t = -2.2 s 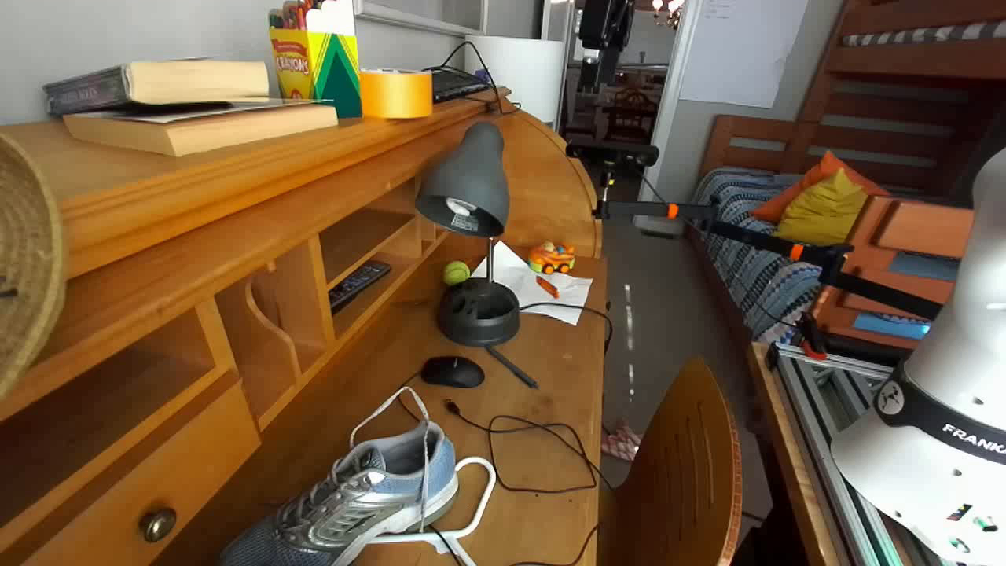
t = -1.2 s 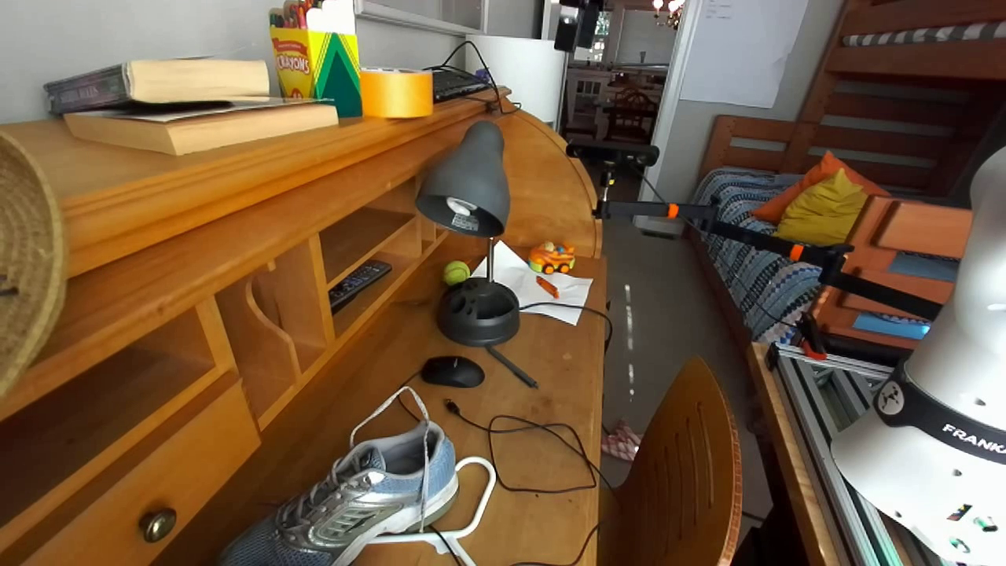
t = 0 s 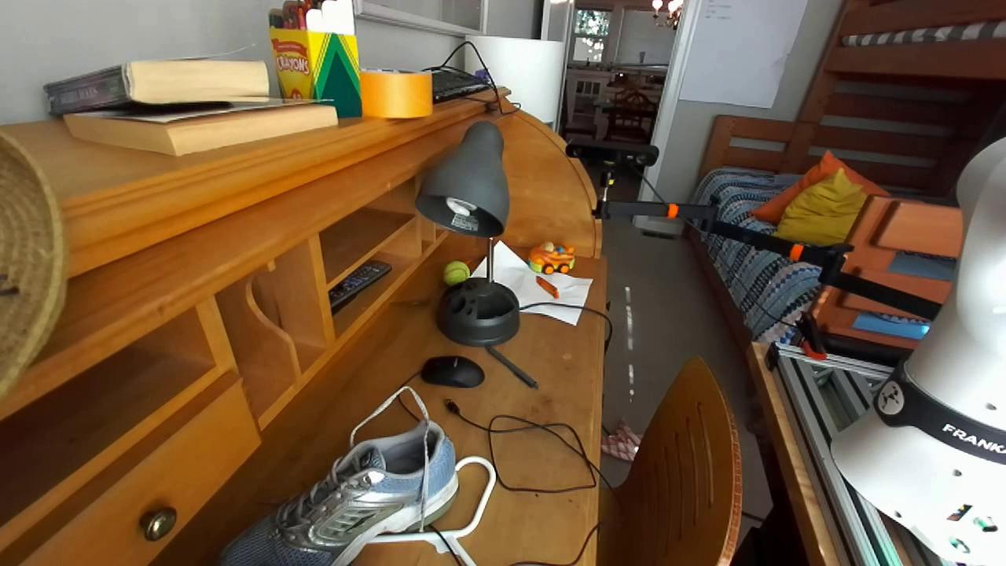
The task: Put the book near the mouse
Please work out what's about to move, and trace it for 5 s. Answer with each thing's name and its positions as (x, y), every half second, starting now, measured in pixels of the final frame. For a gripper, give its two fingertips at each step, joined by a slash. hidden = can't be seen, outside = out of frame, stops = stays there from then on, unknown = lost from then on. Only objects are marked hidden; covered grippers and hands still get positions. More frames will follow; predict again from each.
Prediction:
gripper: outside outside outside outside outside outside/(163, 24) outside/(178, 38) outside/(191, 69) outside/(175, 84) outside/(149, 88) (150, 8)/(125, 105)

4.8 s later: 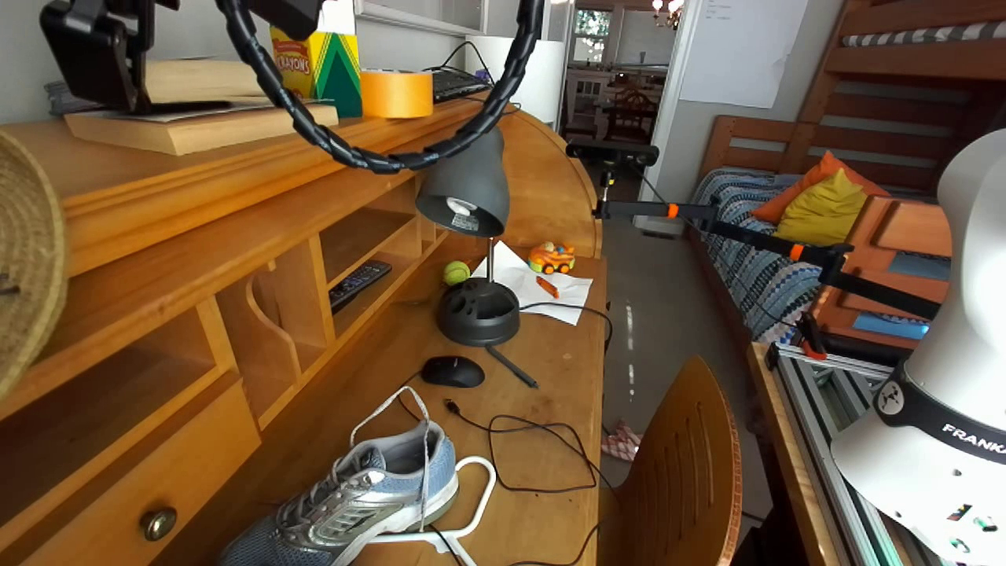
purple paperback book: (157, 85) (157, 85) (157, 85) (156, 86) (152, 83) (166, 65) (214, 39) (263, 14) (336, 32) (428, 88) (521, 144)
gripper: (160, 2)/(133, 98) (147, 7)/(126, 106) (151, 7)/(132, 104) (156, 50)/(147, 99) (156, 56)/(150, 87) outside/(131, 11) outside outside outside outside (656, 93)/(650, 133)

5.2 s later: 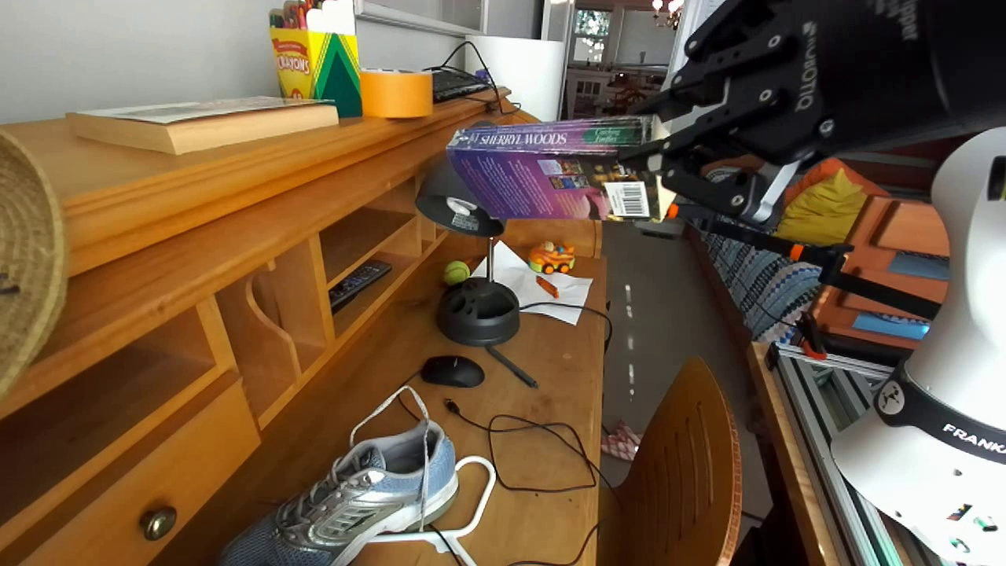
purple paperback book: (558, 167) (464, 193) (432, 198) (431, 239) (434, 286) (446, 303) (457, 320) (460, 321) (457, 341) (453, 352) (446, 368)
gripper: (637, 122)/(630, 159) (526, 153)/(526, 187) (482, 159)/(489, 192) (483, 177)/(494, 208) (472, 230)/(486, 260) (459, 245)/(472, 276) (493, 287)/(503, 314) (497, 297)/(504, 322) (497, 331)/(503, 353) (490, 355)/(496, 376) (478, 389)/(486, 410)

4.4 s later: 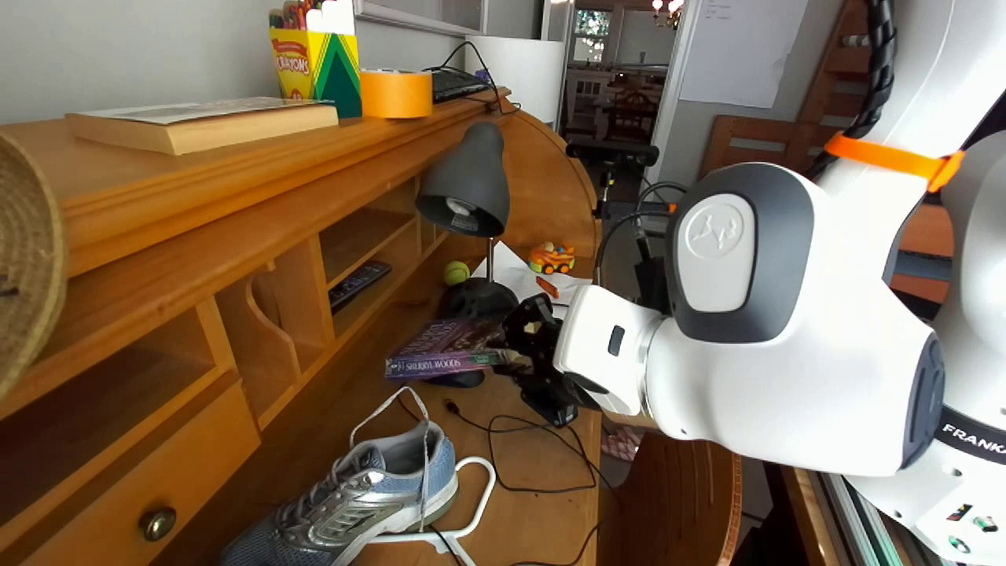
purple paperback book: (454, 349) (447, 365) (440, 380) (434, 395) (438, 406) (454, 431) (456, 436) (453, 430) stops
white plastic hanger: (443, 525) (443, 525) (443, 525) (443, 525) (447, 528) (471, 548) stops
gripper: (493, 345)/(499, 366) (479, 387)/(487, 408) (475, 397)/(484, 416) (474, 396)/(482, 416) (473, 401)/(481, 422) (487, 434)/(497, 455) (490, 441)/(500, 462) (486, 432)/(497, 451) (481, 420)/(492, 436) (480, 414)/(504, 446) (500, 420)/(547, 481)

